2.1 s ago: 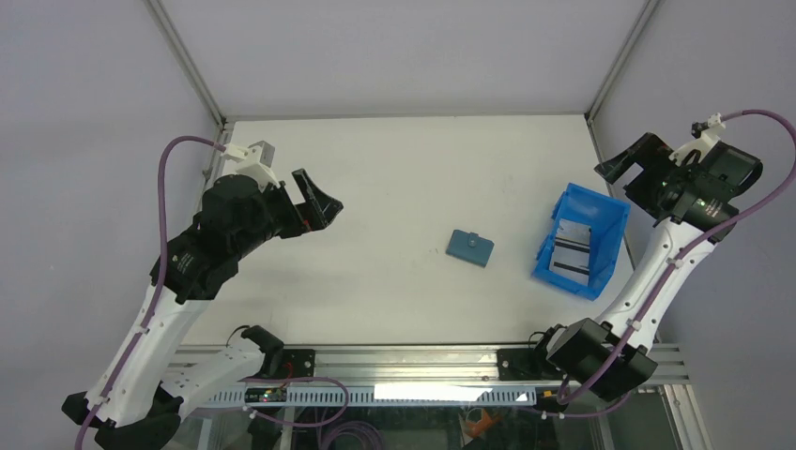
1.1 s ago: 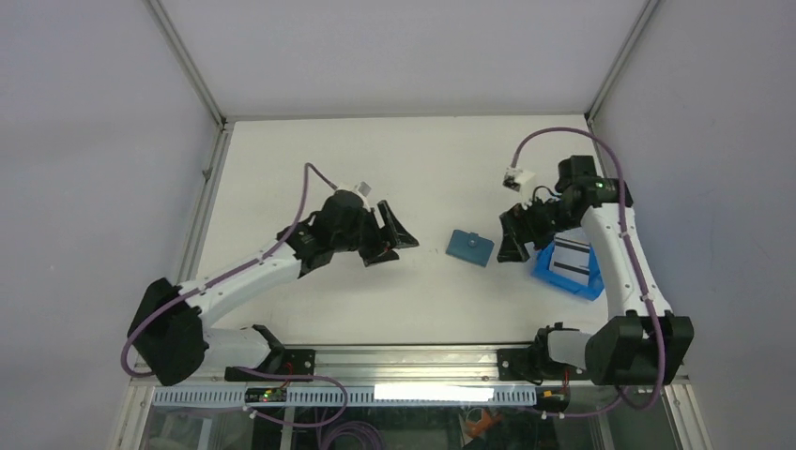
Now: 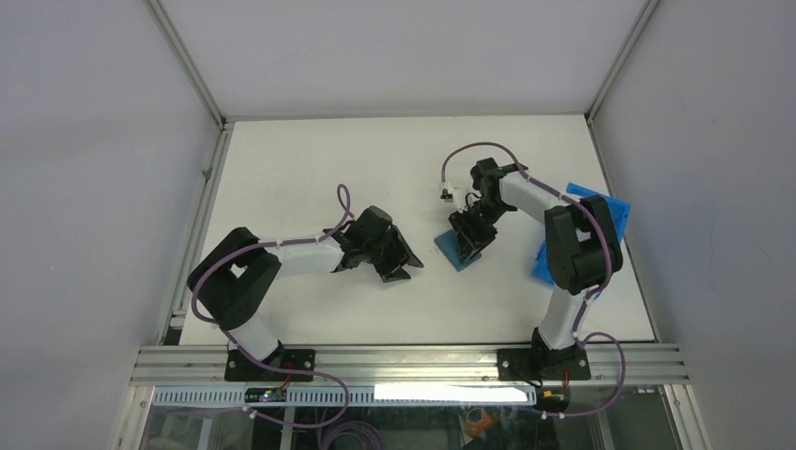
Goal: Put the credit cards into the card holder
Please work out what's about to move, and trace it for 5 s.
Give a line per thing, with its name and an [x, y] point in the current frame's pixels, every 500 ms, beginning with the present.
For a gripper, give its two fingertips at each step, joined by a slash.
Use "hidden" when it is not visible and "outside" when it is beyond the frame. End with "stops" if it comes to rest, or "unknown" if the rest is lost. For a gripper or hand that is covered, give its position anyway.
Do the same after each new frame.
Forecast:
teal card holder: [458, 249] [458, 249] [458, 249] [458, 250] [453, 253] [437, 257] [429, 256] [430, 255] [428, 254] [424, 253] [433, 252]
robot's left gripper: [409, 275]/[421, 265] [415, 263]/[427, 253] [423, 261]/[433, 251] [427, 261]/[437, 250] [430, 259]/[441, 246] [411, 265]/[430, 251] [404, 265]/[431, 251] [406, 267]/[434, 256] [408, 262]/[435, 253] [411, 262]/[421, 260] [407, 257]/[407, 257]
robot's right gripper: [462, 260]/[468, 257] [461, 239]/[470, 233] [458, 244]/[466, 237] [461, 248]/[465, 243] [459, 248]/[459, 248] [452, 247]/[452, 247] [447, 242]/[447, 242] [447, 240]/[447, 240] [446, 240]/[446, 240] [454, 240]/[454, 240] [464, 239]/[464, 239]

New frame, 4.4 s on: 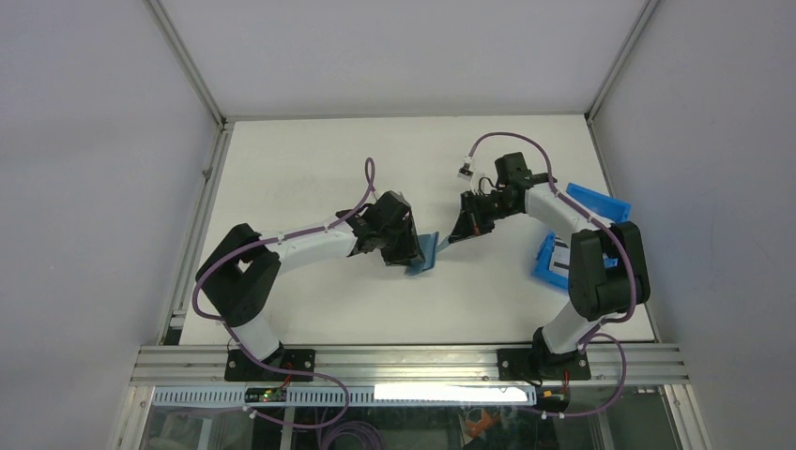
teal card holder: [422, 254] [431, 252] [440, 250] [443, 250] [444, 250] [442, 251] [435, 255] stops
robot's left gripper: [410, 262]/[422, 259] [408, 257]/[409, 256] [400, 268]/[401, 268] [405, 265]/[411, 263] [412, 259]/[415, 257] [423, 259]/[428, 256] [391, 266]/[403, 257] [402, 247]/[409, 243] [400, 269]/[407, 265] stops
robot's right gripper: [450, 240]/[450, 240] [462, 239]/[462, 239] [467, 246]/[470, 245] [461, 236]/[471, 231] [459, 249]/[459, 249] [433, 244]/[434, 244] [418, 259]/[419, 259] [414, 261]/[417, 260] [427, 254]/[430, 253] [442, 251]/[446, 249] [441, 248]/[447, 244]

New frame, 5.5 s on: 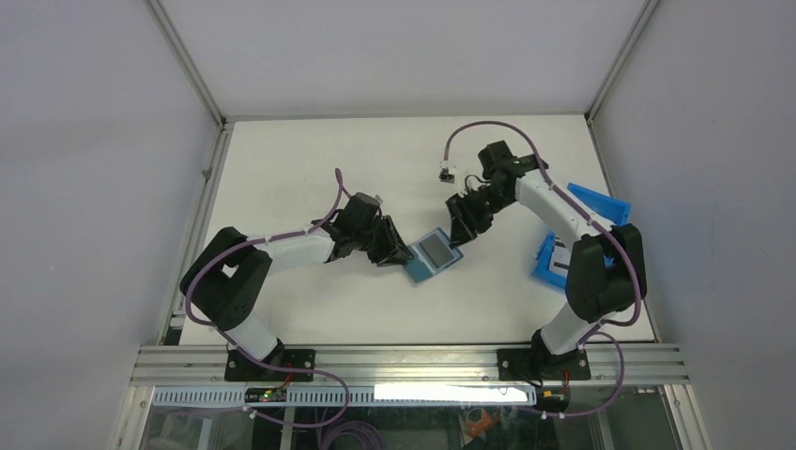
blue plastic bin: [582, 241] [582, 241] [582, 241] [582, 241] [582, 241] [575, 239] [556, 233] [542, 227] [545, 224] [538, 224] [532, 225]
white credit card with black stripe: [571, 256] [571, 256] [571, 256] [571, 256] [571, 256] [565, 254] [549, 247] [537, 241] [537, 240] [531, 240] [525, 240]
robot's right gripper: [451, 245]/[457, 240] [505, 216]/[514, 212] [581, 218]/[593, 217] [586, 238]/[599, 233] [585, 246]/[591, 237] [541, 246]/[543, 242] [506, 222]/[513, 216] [500, 254]/[519, 243] [494, 252]/[511, 244] [498, 251]/[502, 249] [489, 247]/[500, 243]

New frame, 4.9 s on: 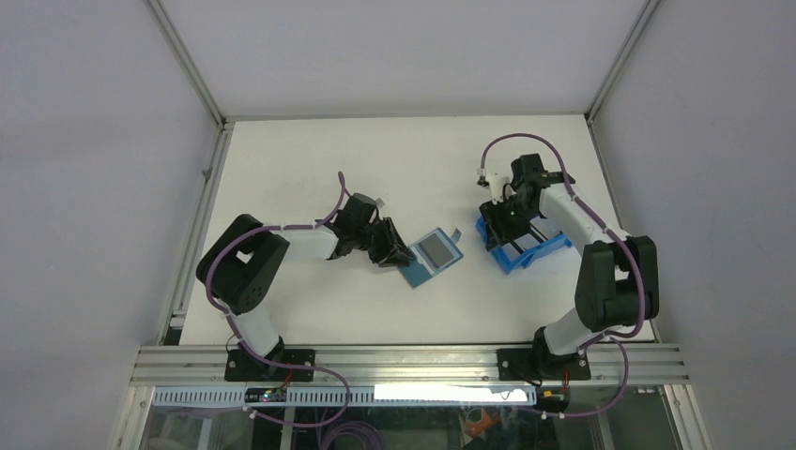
white credit card with black stripe: [525, 240] [524, 239] [524, 239] [521, 242] [519, 246] [518, 245] [516, 245] [515, 247] stops
robot's left gripper: [409, 262]/[414, 258] [407, 264]/[413, 260] [413, 246]/[424, 239] [459, 253]/[467, 249] [475, 261]/[482, 258] [476, 263]/[483, 260] [476, 266]/[483, 263] [479, 269]/[486, 266] stops
robot's right gripper: [488, 248]/[499, 243] [509, 235]/[522, 233] [512, 230]/[534, 226] [500, 241]/[518, 235] [495, 251]/[508, 245] [504, 229]/[524, 221] [502, 238]/[522, 228] [503, 248]/[516, 237] [495, 240]/[506, 231] [490, 251]/[505, 244] [500, 238]/[520, 229]

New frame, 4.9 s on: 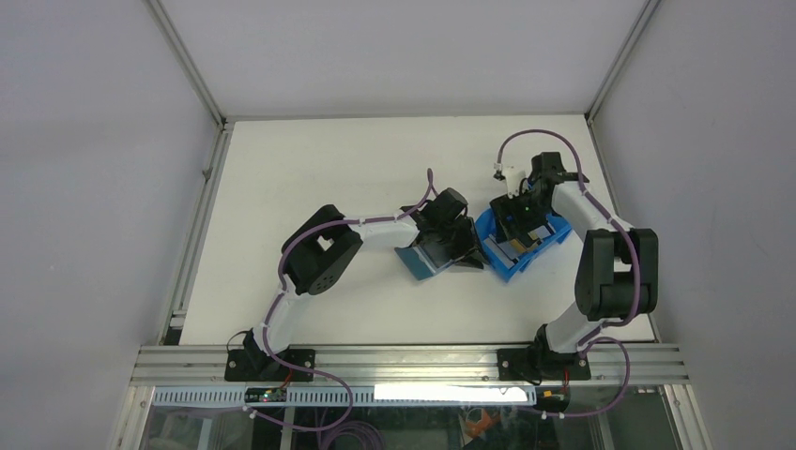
white credit card with black stripe: [509, 247] [507, 242] [506, 240] [506, 241] [498, 237] [483, 230] [468, 222] [450, 227] [439, 239] [426, 246] [419, 251]
robot's left gripper: [483, 266]/[490, 263] [483, 267]/[490, 263] [487, 264]/[493, 261] [487, 264]/[493, 261] [486, 265]/[493, 261] [479, 266]/[488, 263] [446, 241]/[463, 239] [400, 234]/[414, 237] [433, 229]/[434, 230] [426, 232]/[426, 232] [408, 240]/[408, 239]
robot's right gripper: [498, 240]/[518, 231] [504, 235]/[525, 226] [495, 246]/[504, 242] [493, 237]/[510, 229] [501, 246]/[508, 241] [516, 228]/[516, 228] [493, 214]/[493, 214] [453, 238]/[453, 238] [445, 243]/[445, 243] [446, 247]/[448, 242] [450, 245]/[456, 238]

